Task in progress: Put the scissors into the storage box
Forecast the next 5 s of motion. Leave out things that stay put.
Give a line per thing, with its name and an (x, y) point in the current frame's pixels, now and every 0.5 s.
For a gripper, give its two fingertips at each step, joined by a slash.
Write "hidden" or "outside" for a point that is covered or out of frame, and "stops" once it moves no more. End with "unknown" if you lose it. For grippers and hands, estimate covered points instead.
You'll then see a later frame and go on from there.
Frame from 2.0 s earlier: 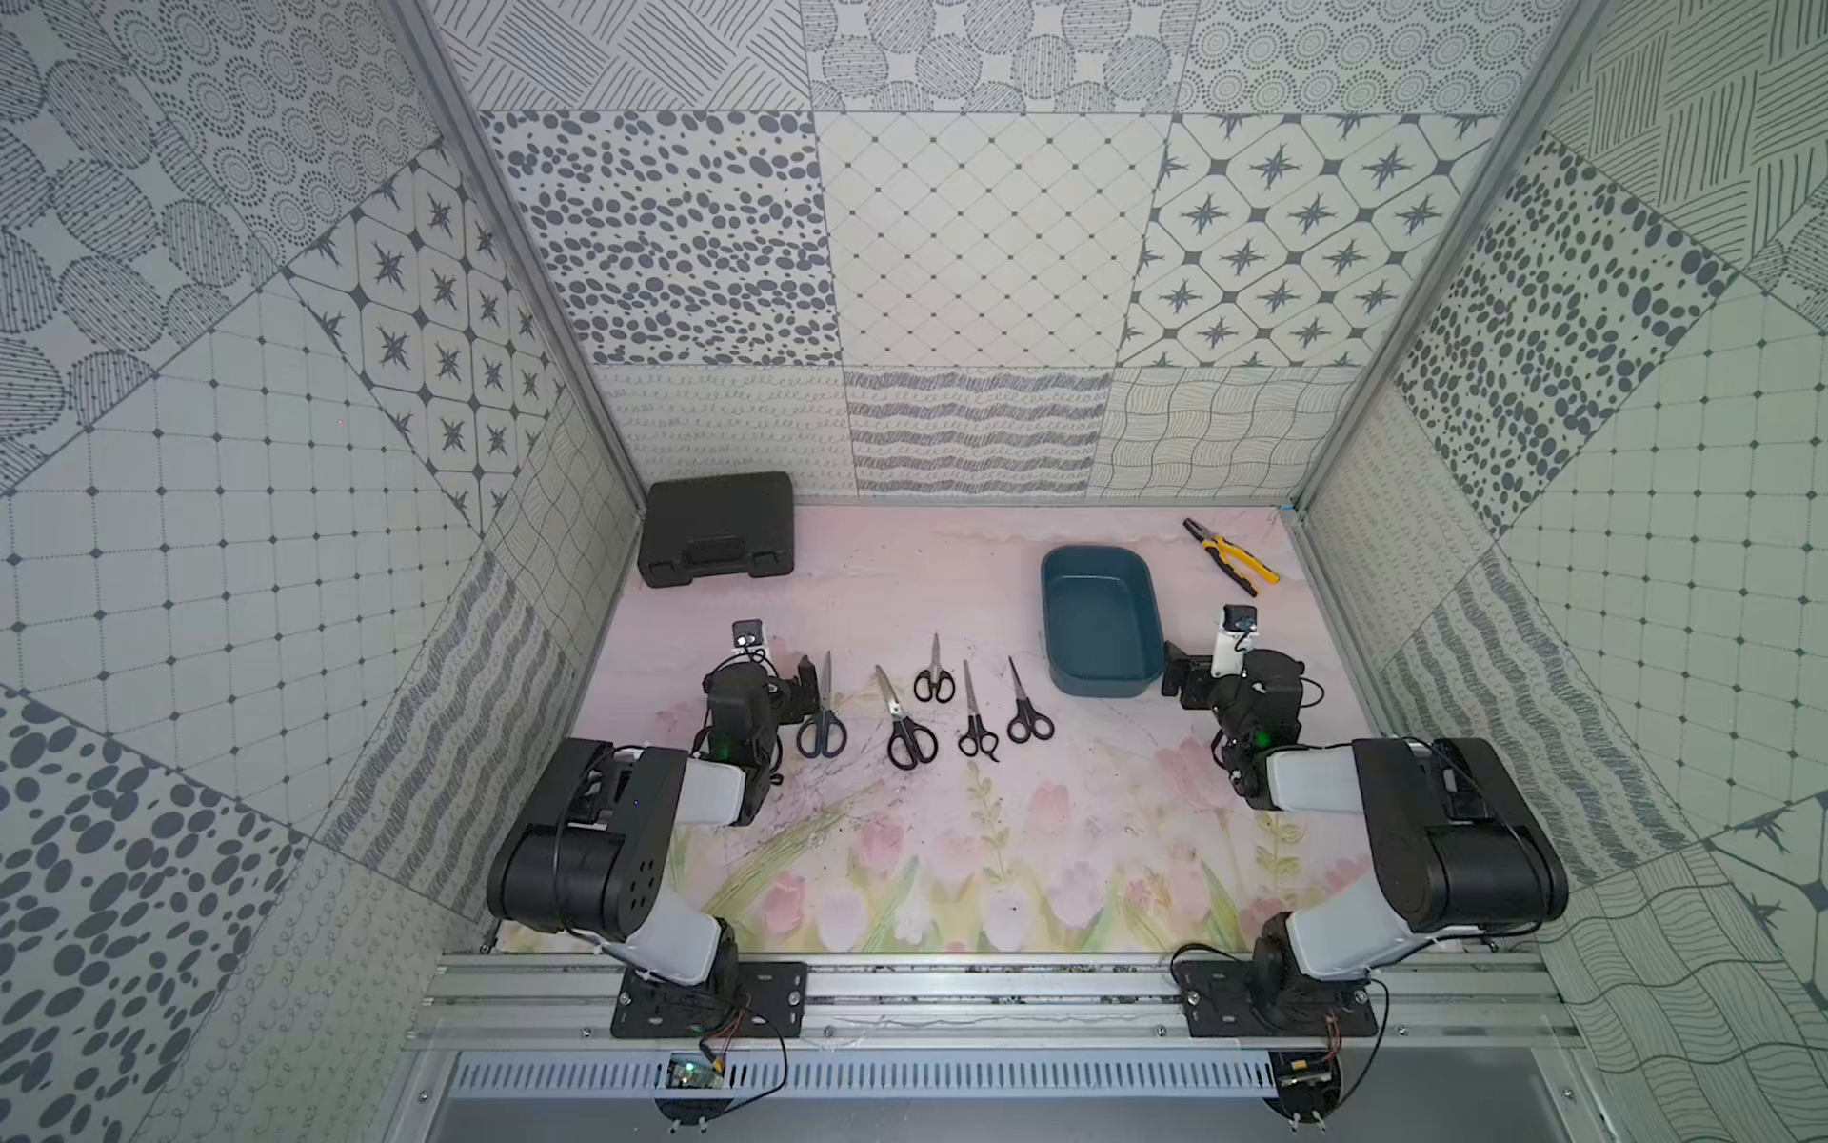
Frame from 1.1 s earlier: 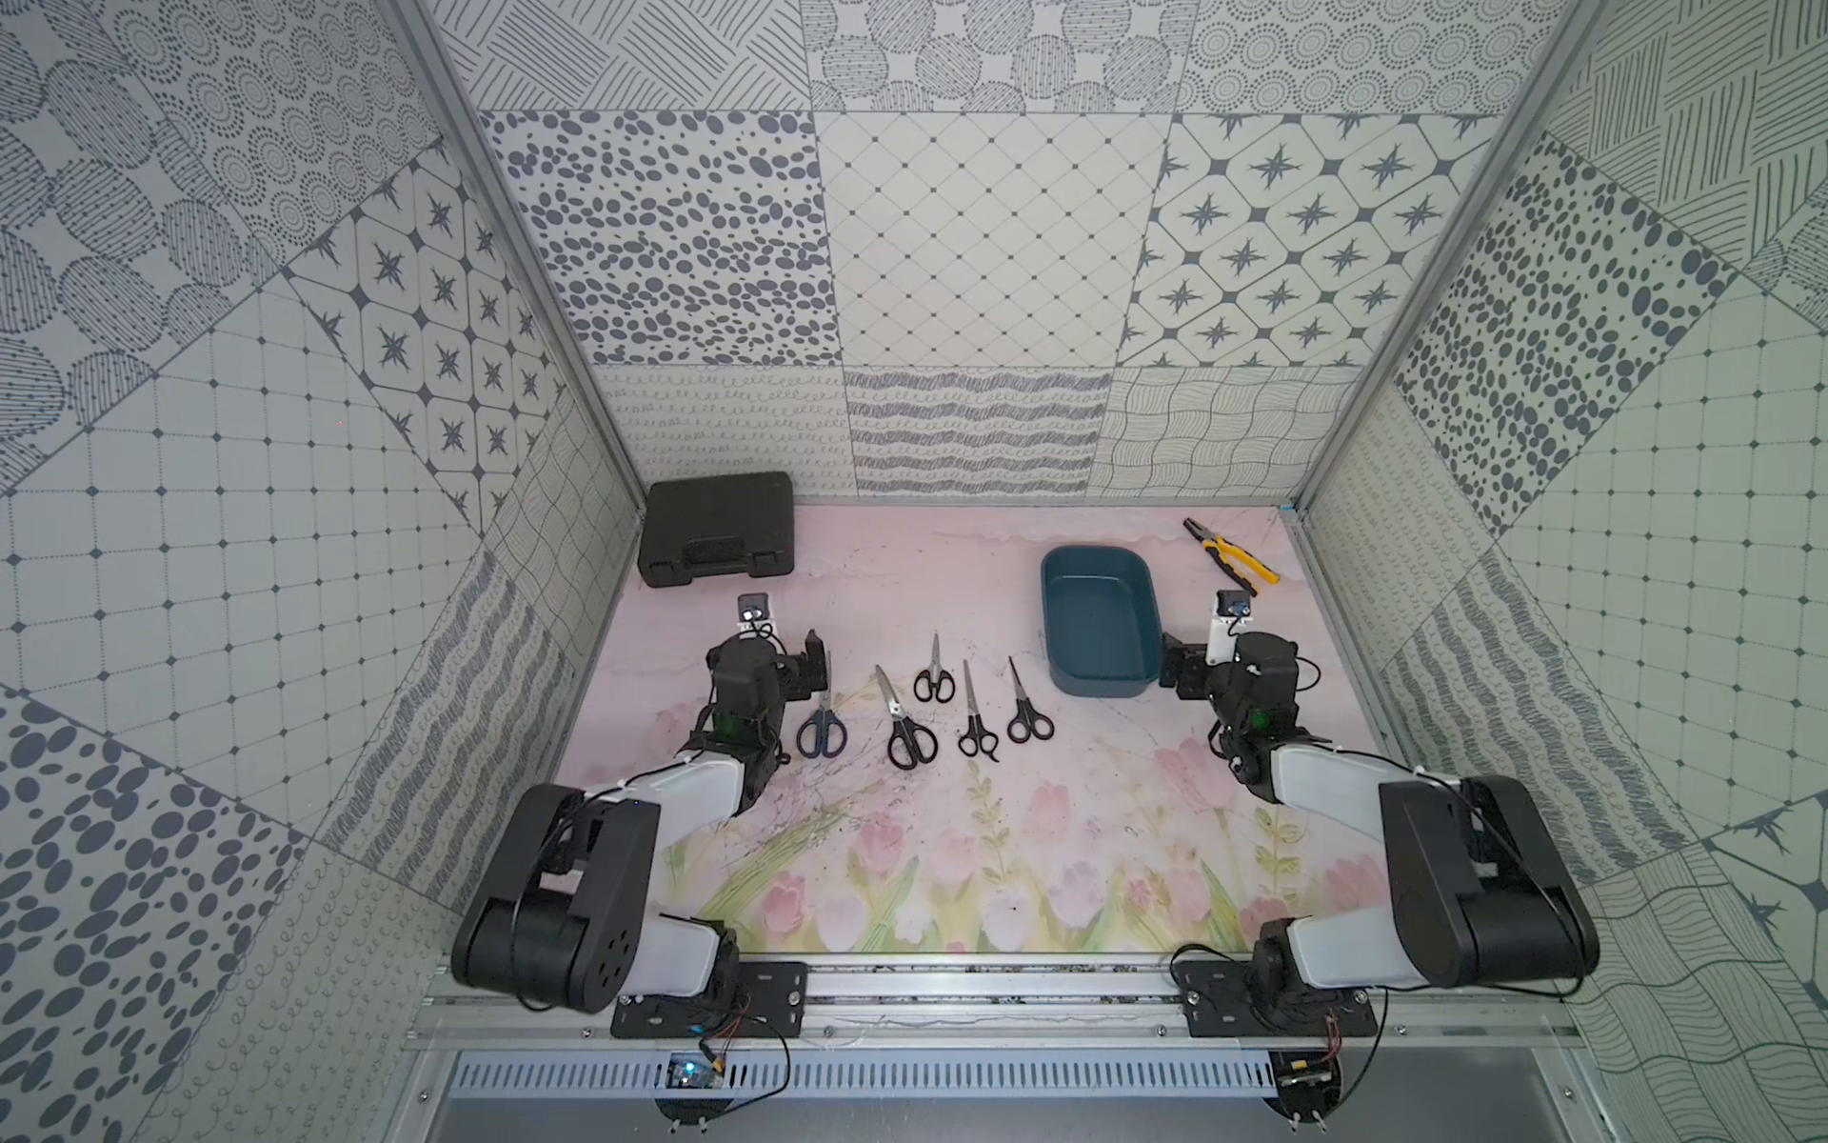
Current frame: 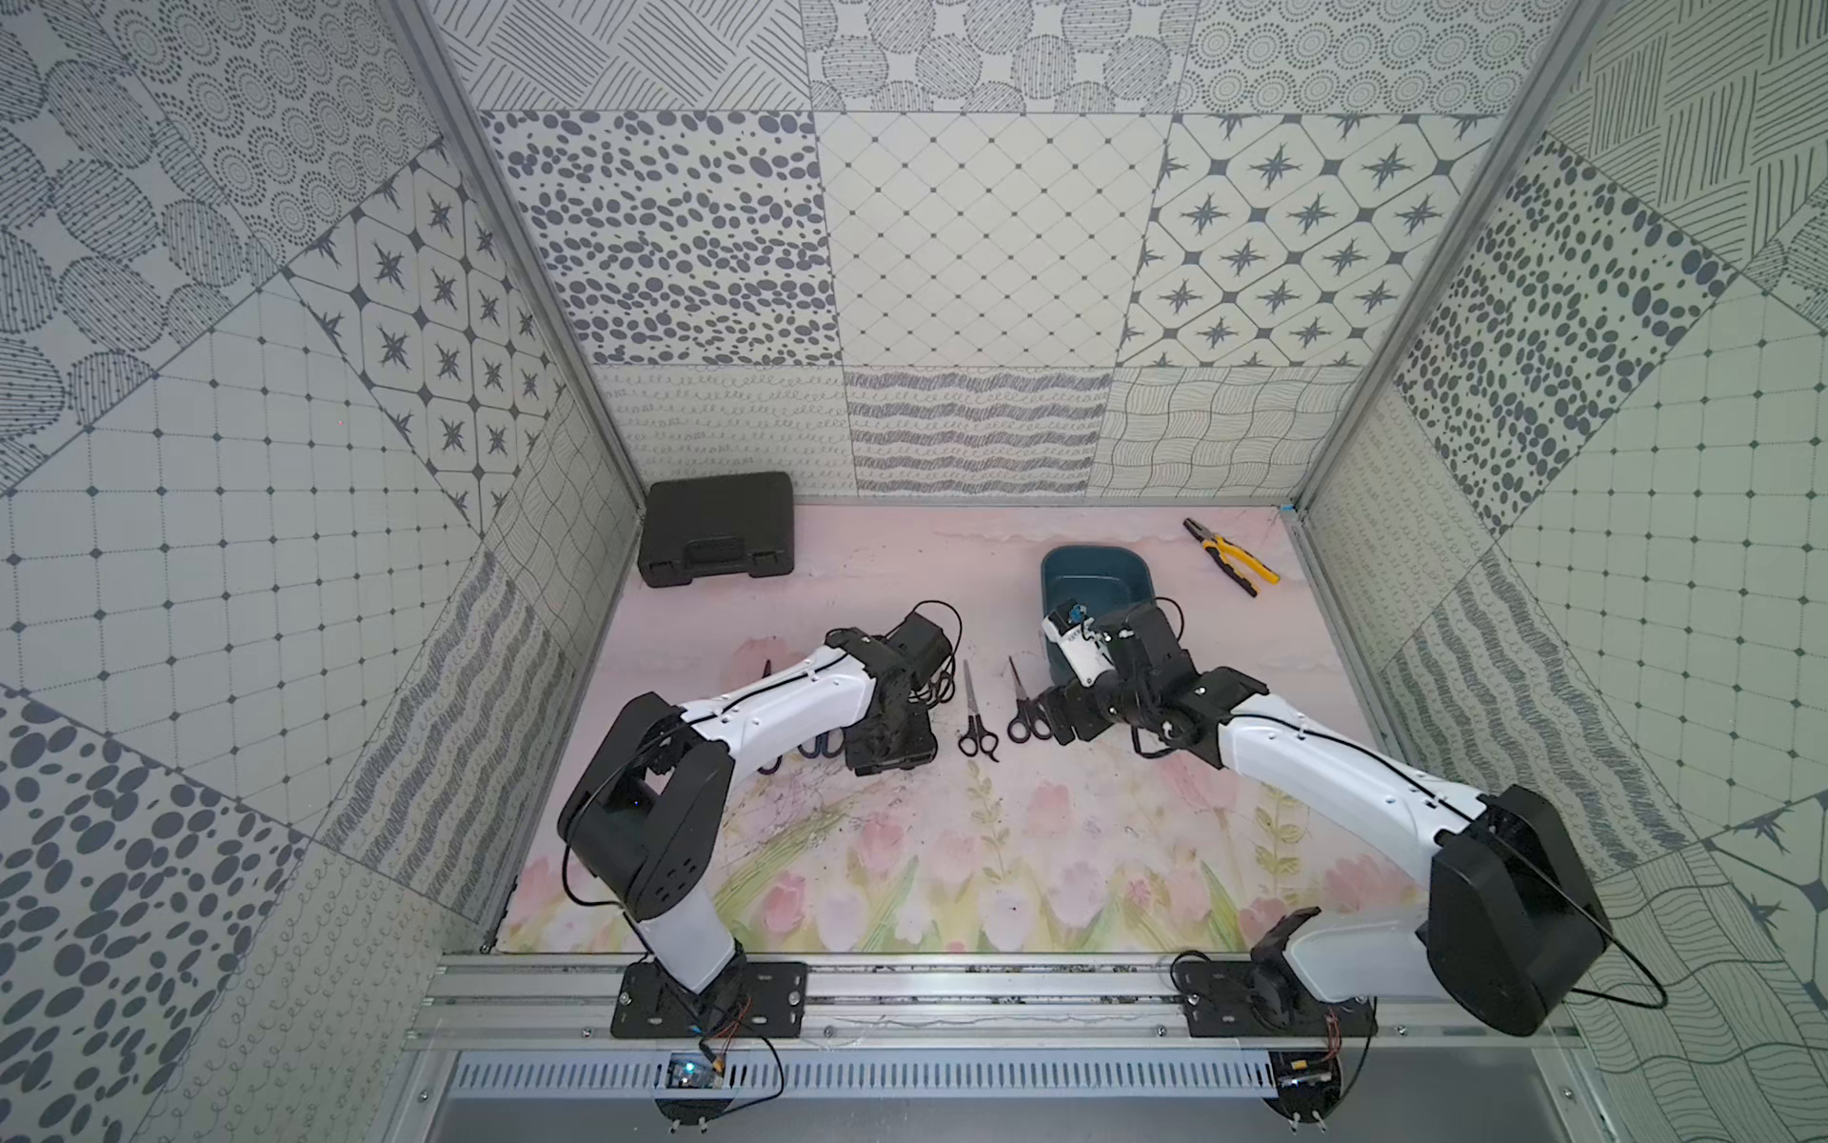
large black-handled scissors: (905, 723) (905, 723) (905, 723) (906, 717) (908, 680) hidden hidden (1102, 626) (1106, 631) stops
robot's left gripper: (880, 768)/(916, 761) (899, 760)/(928, 754) (901, 761)/(925, 757) (903, 760)/(916, 758) (919, 688)/(933, 687) (1060, 601)/(1074, 601) (1107, 632)/(1120, 631) (1107, 643)/(1119, 641) (1105, 641)/(1129, 634) (1093, 586)/(1123, 577) (945, 651)/(977, 642)
robot's right gripper: (1031, 706)/(1079, 675) (1010, 731)/(1052, 689) (1013, 732)/(1057, 691) (1013, 736)/(1058, 694) (1048, 678)/(1109, 648) (1144, 647)/(1212, 653) (1158, 659)/(1228, 667) (1161, 658)/(1231, 667) (1162, 653)/(1233, 663) (1147, 655)/(1216, 659) (1014, 710)/(1061, 672)

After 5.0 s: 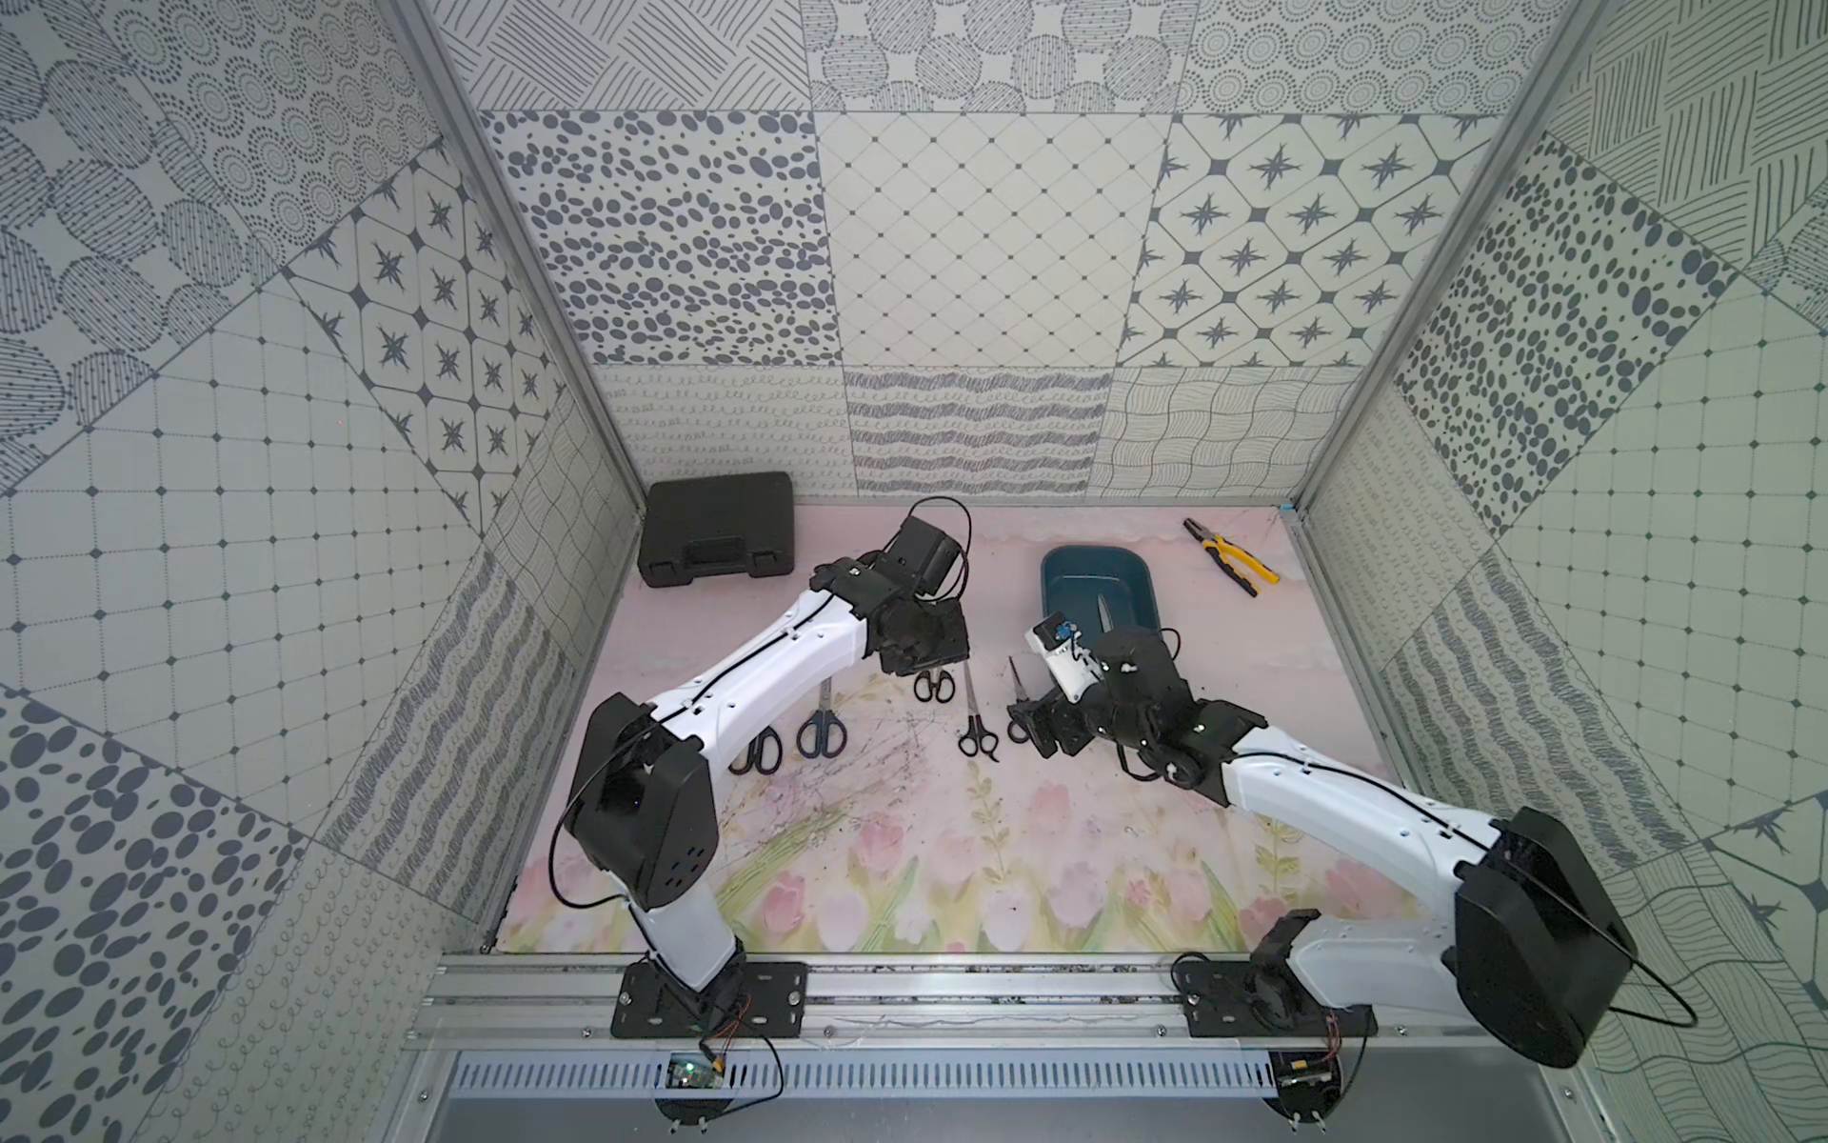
small dark-bladed scissors: (1025, 706) (1025, 706) (1025, 706) (1025, 706) (1025, 705) (1020, 688) (1044, 647) (1107, 604) (1087, 626) stops
robot's left gripper: (936, 657)/(968, 649) (871, 726)/(903, 717) (881, 742)/(933, 743) (912, 743)/(962, 752) (919, 738)/(969, 748) (911, 729)/(962, 741) (900, 708)/(954, 720) (1001, 670)/(1059, 700) (1035, 684)/(1091, 717) (987, 663)/(1047, 687) (830, 667)/(894, 657)
robot's right gripper: (1009, 712)/(1055, 673) (1001, 706)/(1034, 693) (1019, 723)/(1047, 716) (1024, 729)/(1046, 725) (1026, 721)/(1036, 719) (1021, 718)/(1030, 716) (1021, 671)/(1031, 669) (1097, 630)/(1106, 630) (1085, 648)/(1095, 648) (1073, 619)/(1104, 617) (979, 697)/(1012, 688)

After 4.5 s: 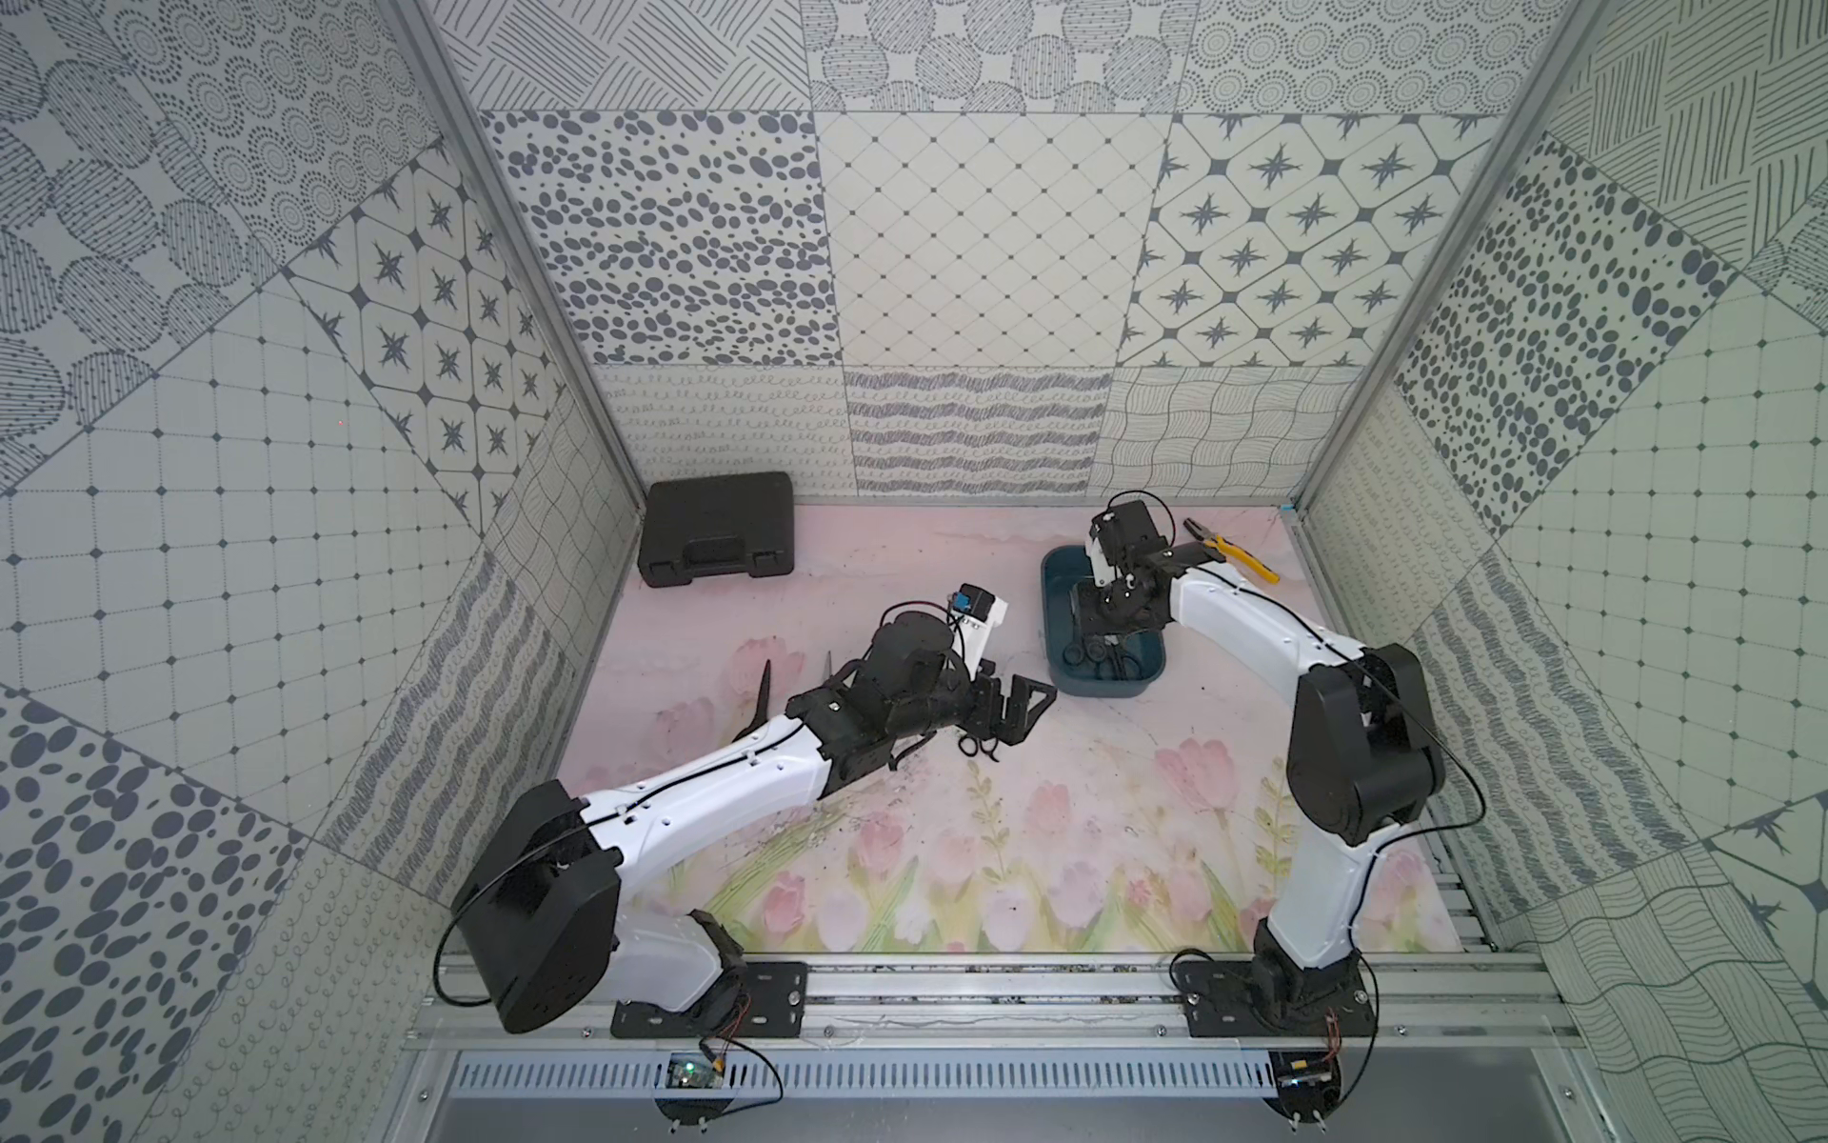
robot's left gripper: (995, 666)/(1055, 693) (837, 661)/(901, 653) (798, 735)/(862, 721) (808, 746)/(869, 732) (809, 751)/(870, 736) (814, 750)/(874, 734) (818, 749)/(877, 732) stops
robot's right gripper: (1074, 621)/(1105, 619) (985, 688)/(1018, 680) (962, 752)/(987, 745) (964, 748)/(985, 742) (969, 747)/(985, 743) (973, 744)/(988, 740) (983, 740)/(987, 739) (995, 736)/(995, 736) (991, 739)/(1004, 735) stops

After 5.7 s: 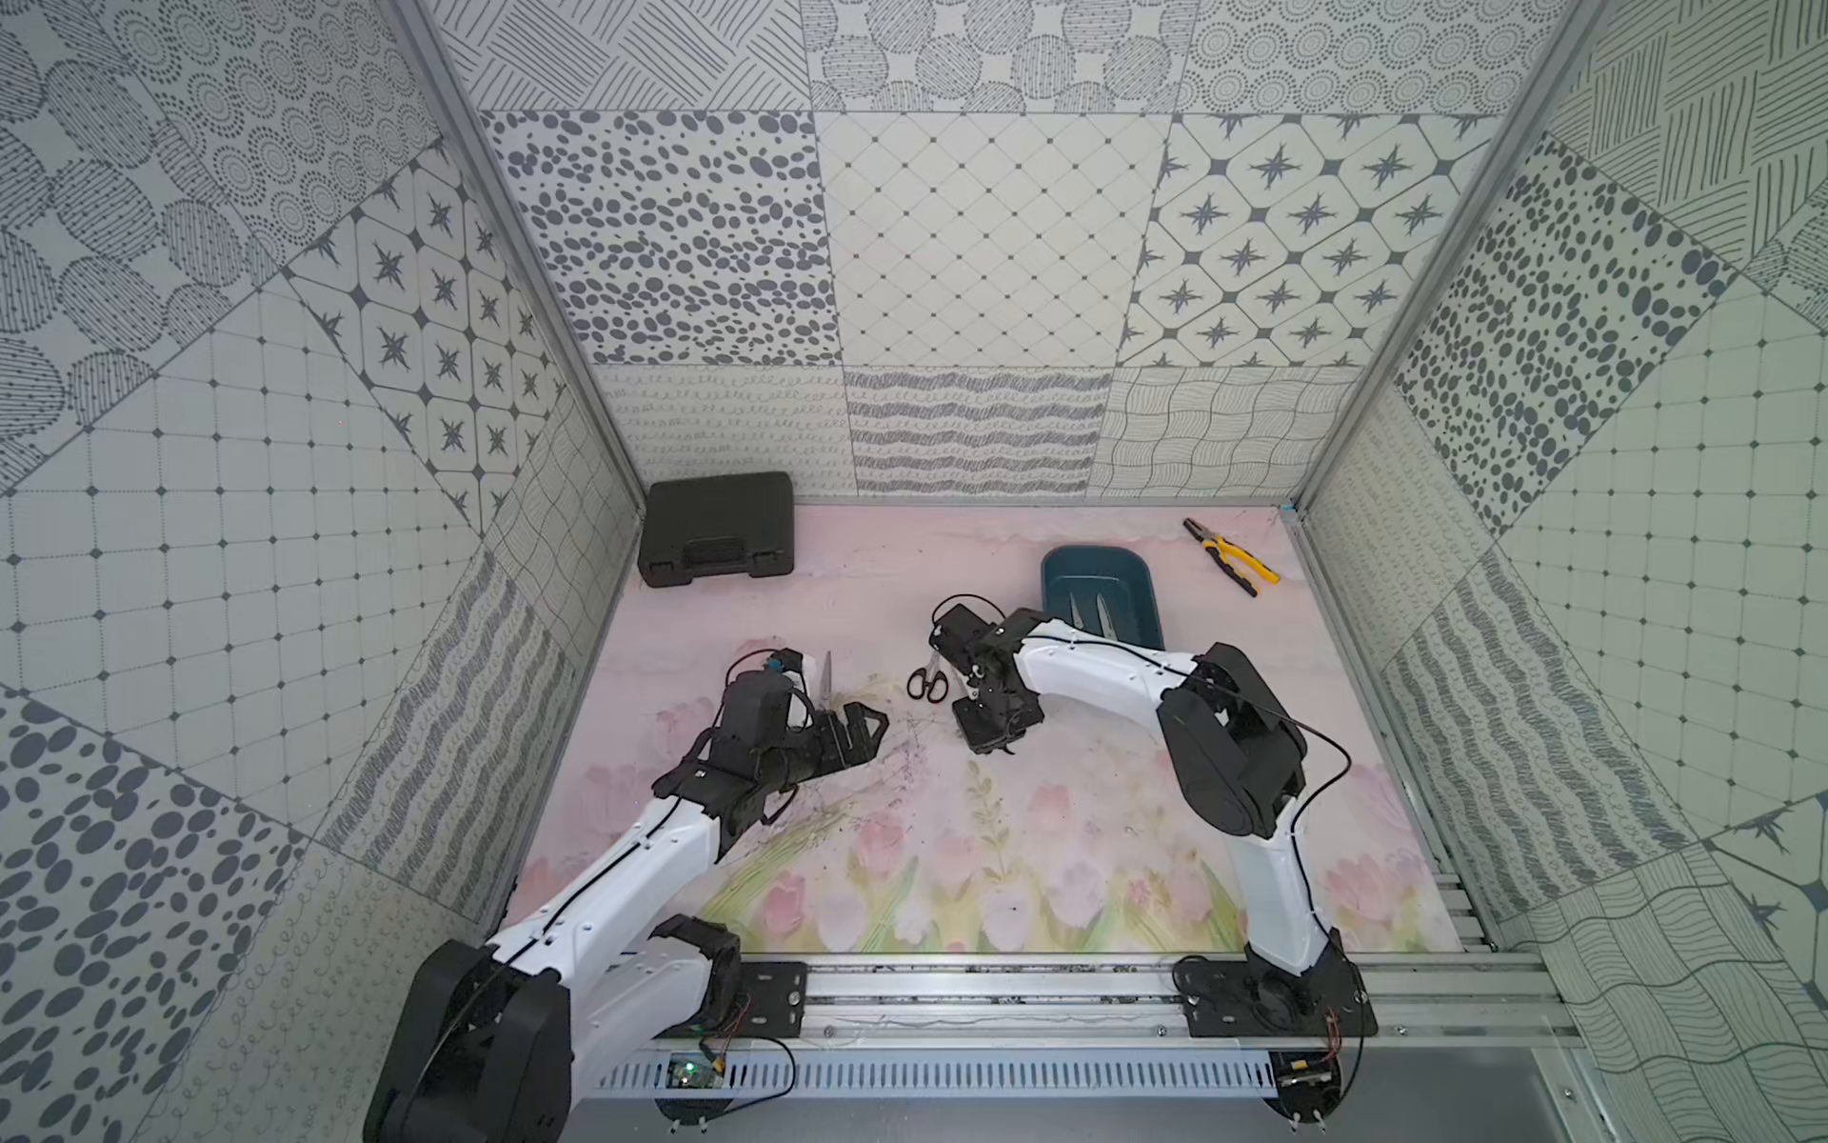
slim barber scissors: (980, 714) (971, 732) (969, 732) (966, 732) (964, 738) (960, 752) stops

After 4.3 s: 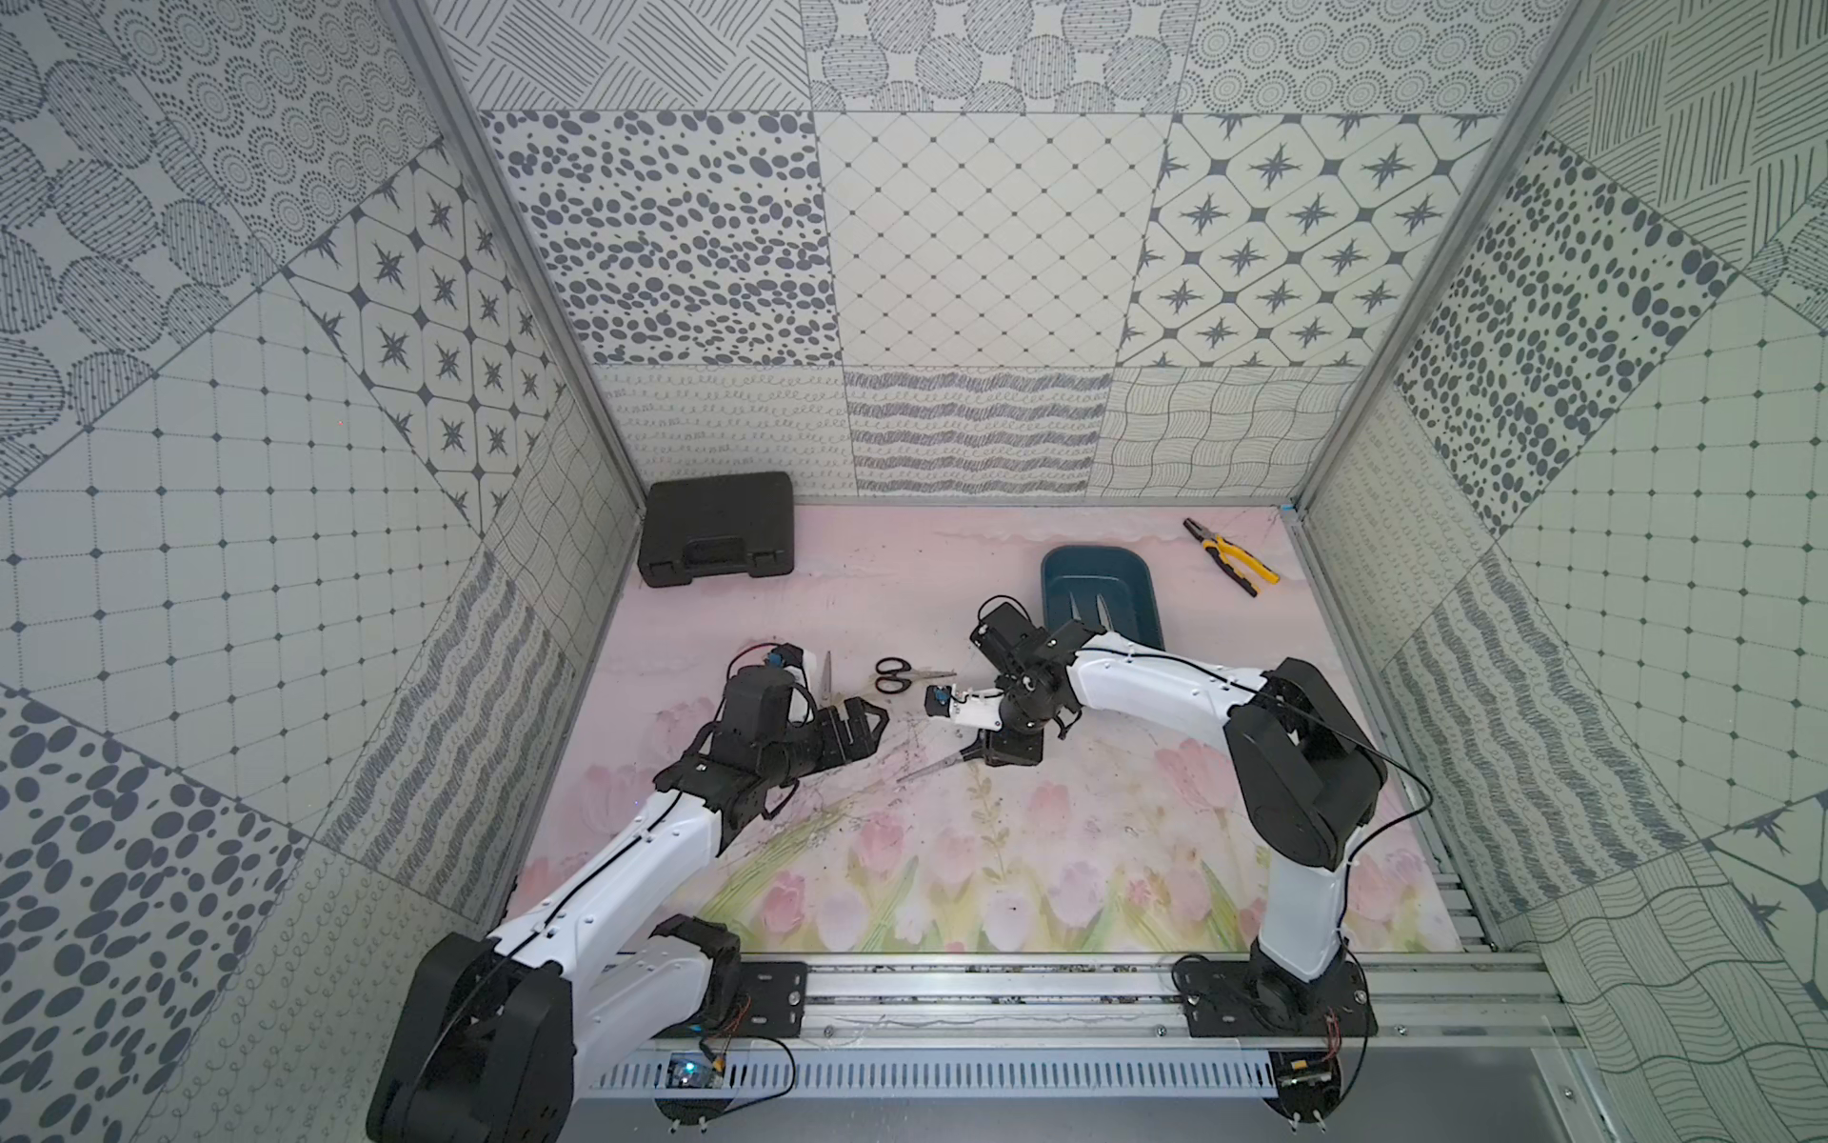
robot's right gripper: (989, 765)/(992, 737) (987, 758)/(987, 737) (989, 772)/(992, 749) (980, 782)/(995, 760) (993, 752)/(1001, 738) (993, 772)/(997, 754) (996, 777)/(999, 760) (992, 778)/(998, 749) (991, 767)/(993, 760) (991, 764)/(994, 759) (1006, 719)/(1006, 719)

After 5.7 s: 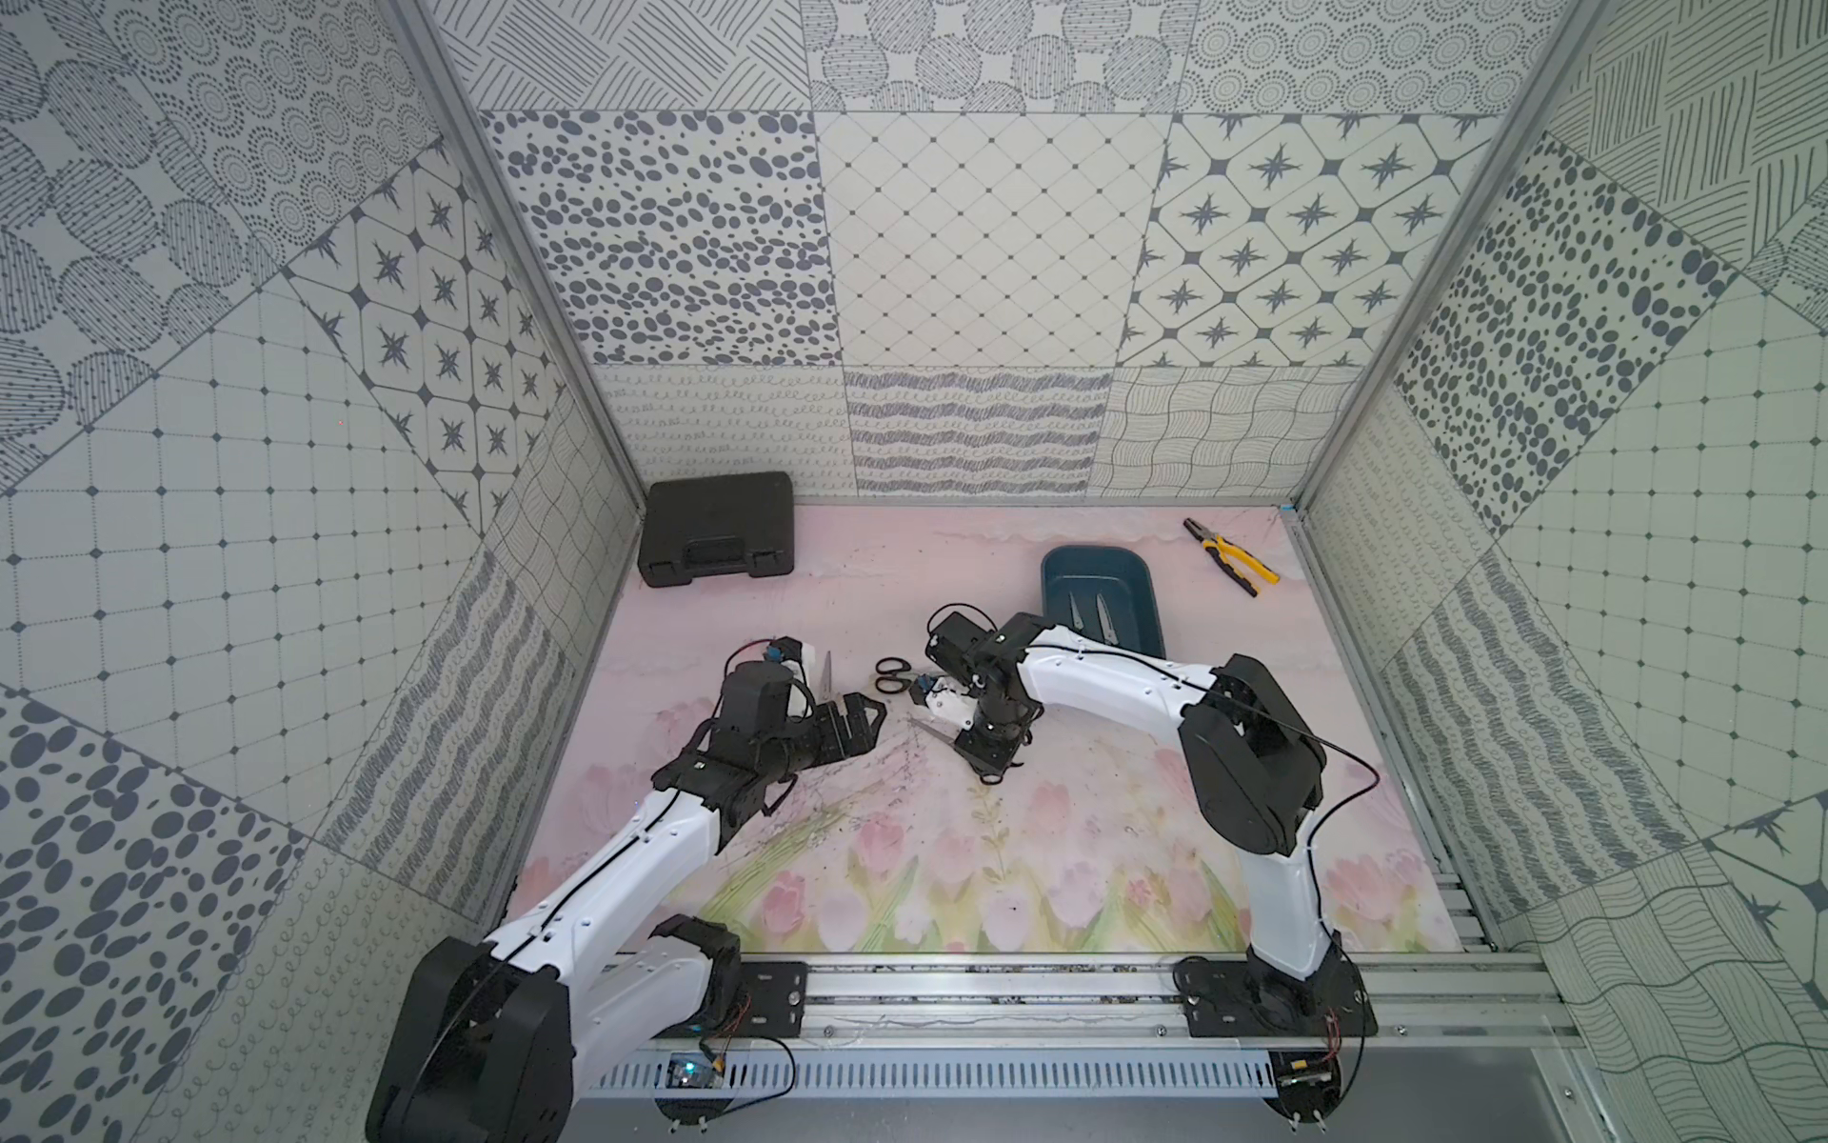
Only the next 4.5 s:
blue-handled scissors: (823, 714) (823, 714) (823, 714) (823, 714) (823, 714) (821, 714) (820, 714) (855, 668) (914, 592) (1063, 612)
robot's left gripper: (824, 725)/(882, 709) (823, 728)/(881, 711) (822, 728)/(881, 712) (821, 725)/(880, 708) (815, 734)/(864, 712) (800, 733)/(837, 717) (809, 743)/(829, 739) (815, 739)/(825, 737) (941, 590)/(952, 590) (1108, 605)/(1118, 605)
robot's right gripper: (980, 772)/(993, 751) (991, 768)/(994, 763) (992, 762)/(994, 759) (1003, 680)/(1004, 680) (972, 715)/(985, 706) (946, 671)/(964, 659) (1004, 667)/(1029, 654) (1012, 661)/(1039, 647) (1129, 604)/(1170, 603) (1179, 618)/(1226, 624)

